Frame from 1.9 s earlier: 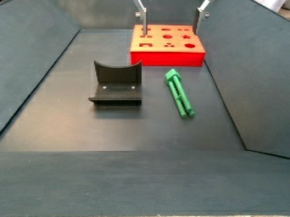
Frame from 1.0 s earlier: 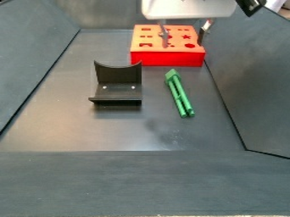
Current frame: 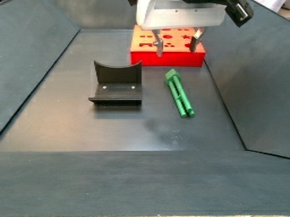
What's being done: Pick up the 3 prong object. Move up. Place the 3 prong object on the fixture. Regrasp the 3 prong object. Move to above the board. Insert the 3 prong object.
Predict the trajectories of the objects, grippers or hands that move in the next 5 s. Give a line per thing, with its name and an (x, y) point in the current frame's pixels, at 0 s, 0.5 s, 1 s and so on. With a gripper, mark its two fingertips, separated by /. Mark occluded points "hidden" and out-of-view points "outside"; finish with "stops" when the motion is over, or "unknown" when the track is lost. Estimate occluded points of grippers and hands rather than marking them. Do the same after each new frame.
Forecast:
gripper: (161, 55)/(189, 52) (168, 59)/(196, 56) (185, 66)/(214, 64) (197, 71)/(226, 71) (199, 73)/(229, 73) (199, 74)/(230, 75) (200, 74)/(231, 76) stops

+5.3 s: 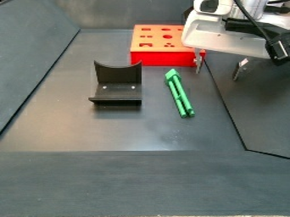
green three-prong object: (179, 92) (179, 92) (179, 92) (179, 92) (179, 92) (182, 93) (184, 93) (185, 93) (185, 93) (185, 93) (189, 94)
gripper: (199, 73)/(231, 78) (183, 64)/(215, 69) (168, 75)/(198, 76) (165, 80)/(194, 80) (163, 77)/(191, 78) (170, 84)/(198, 84) (174, 82)/(203, 83) (173, 82)/(203, 85) (172, 83)/(202, 86) (172, 85)/(201, 89) (178, 89)/(197, 91)

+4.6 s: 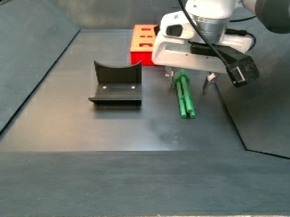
green three-prong object: (185, 93) (190, 95) (191, 93) (191, 92) (193, 86) (197, 73) (199, 62) (202, 51) (206, 37) (204, 30) (189, 41)
gripper: (172, 86)/(202, 90) (181, 90)/(194, 91) (181, 88)/(194, 89) (182, 88)/(196, 89) (183, 82)/(197, 83) (185, 72)/(199, 73) (186, 62)/(201, 64) (188, 51)/(204, 52) (192, 37)/(208, 38) (194, 26)/(211, 27) (176, 41)/(192, 42)

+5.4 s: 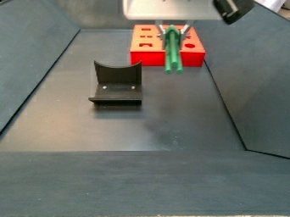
green three-prong object: (173, 49) (156, 45) (135, 28) (125, 25) (120, 27) (121, 35) (119, 59) (117, 69) stops
gripper: (164, 47)/(180, 47) (150, 50)/(165, 51) (127, 22)/(143, 23) (111, 15)/(128, 15) (111, 12)/(127, 12) (112, 22)/(128, 22) (113, 48)/(127, 48) (103, 46)/(135, 46) (98, 17)/(134, 18) outside outside

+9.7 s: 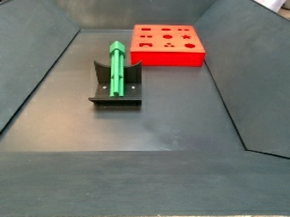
green three-prong object: (117, 69) (117, 69) (117, 69) (117, 69) (117, 69) (118, 59) (118, 34) (117, 10) hidden hidden hidden
gripper: outside outside (101, 15)/(138, 11) (103, 40)/(137, 36) (104, 58)/(135, 55) (113, 54)/(127, 53) (112, 29)/(127, 27) outside outside outside outside

